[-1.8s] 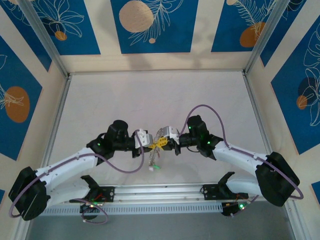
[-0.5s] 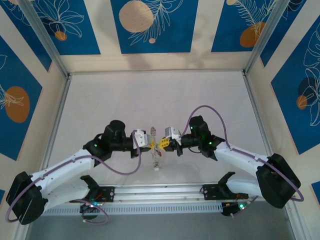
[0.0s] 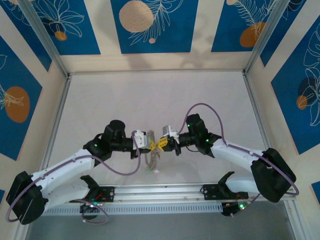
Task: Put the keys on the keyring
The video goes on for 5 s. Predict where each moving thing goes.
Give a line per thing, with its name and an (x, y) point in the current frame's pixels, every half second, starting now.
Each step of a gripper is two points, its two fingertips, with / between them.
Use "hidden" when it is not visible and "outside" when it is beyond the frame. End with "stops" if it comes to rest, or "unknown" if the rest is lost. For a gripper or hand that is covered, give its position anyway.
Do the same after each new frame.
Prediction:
key with green tag: (150, 170) (157, 167) (157, 168) (157, 169) (153, 169) (148, 170) (146, 170) (151, 169) (155, 169) (152, 171) (150, 173)
key with lilac tag: (156, 170) (160, 170) (161, 168) (160, 171) (154, 173) (149, 174) (149, 174) (153, 172) (156, 171) (153, 174) (151, 177)
robot's left gripper: (155, 147)/(155, 147) (154, 147)/(154, 147) (153, 146)/(153, 146) (154, 147)/(154, 147) (153, 151)/(153, 151) (153, 150)/(153, 150) (152, 149)/(152, 149) (152, 148)/(152, 148) (152, 150)/(152, 150) (152, 151)/(152, 151) (152, 153)/(152, 153)
robot's right gripper: (157, 146)/(157, 146) (158, 144)/(158, 144) (158, 145)/(158, 141) (159, 150)/(159, 145) (157, 156)/(156, 149) (154, 156)/(154, 149) (155, 151)/(155, 149) (157, 154)/(158, 148) (163, 154)/(163, 148) (159, 156)/(158, 150) (159, 154)/(159, 148)

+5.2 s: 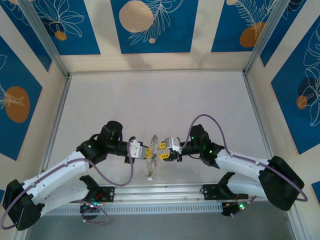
large metal keyring plate: (152, 155) (150, 156) (152, 154) (153, 151) (153, 150) (154, 149) (159, 143) (167, 134) (175, 130) (171, 128) (177, 124)
key with green tag: (150, 174) (148, 175) (150, 174) (146, 170) (152, 169) (159, 167) (164, 163) (174, 151) (184, 145) (181, 143) (186, 138)
key with lilac tag: (150, 179) (151, 179) (147, 175) (146, 172) (151, 173) (161, 170) (170, 160) (181, 146) (191, 142) (187, 140) (193, 131)
robot's left gripper: (152, 154)/(152, 154) (152, 154)/(152, 154) (152, 153)/(152, 153) (152, 150)/(152, 150) (153, 149)/(153, 149) (154, 147)/(154, 147) (153, 139)/(154, 145) (131, 121)/(144, 133) (111, 120)/(129, 126) (106, 118)/(125, 122) (105, 119)/(124, 123)
robot's right gripper: (158, 155)/(158, 149) (153, 161)/(152, 155) (154, 154)/(154, 154) (158, 150)/(158, 150) (156, 146)/(156, 145) (158, 143)/(158, 143) (162, 136)/(162, 135) (174, 124)/(174, 124) (181, 118)/(181, 118) (179, 115)/(179, 115) (179, 114)/(179, 114)

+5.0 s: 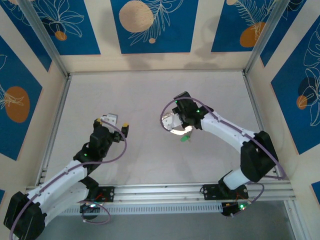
large metal keyring plate: (177, 124) (179, 120) (182, 114) (183, 111) stops
key with green tag: (186, 138) (186, 137) (187, 131) (189, 127) stops
key with lilac tag: (193, 131) (197, 128) (201, 125) (202, 122) (202, 122) (202, 122) hidden hidden (202, 122) stops
robot's left gripper: (105, 119)/(124, 123) (104, 120)/(123, 123) (106, 120)/(124, 124) (107, 121)/(126, 126) (106, 117)/(124, 124) (101, 115)/(119, 121) (100, 116)/(117, 121) (100, 113)/(117, 116) stops
robot's right gripper: (179, 114)/(179, 114) (186, 105)/(186, 105) (192, 102)/(192, 101) (198, 99)/(198, 95) (200, 93)/(203, 87) (193, 105)/(209, 95) (202, 118)/(219, 114) (201, 115)/(217, 113) (203, 111)/(219, 111) stops

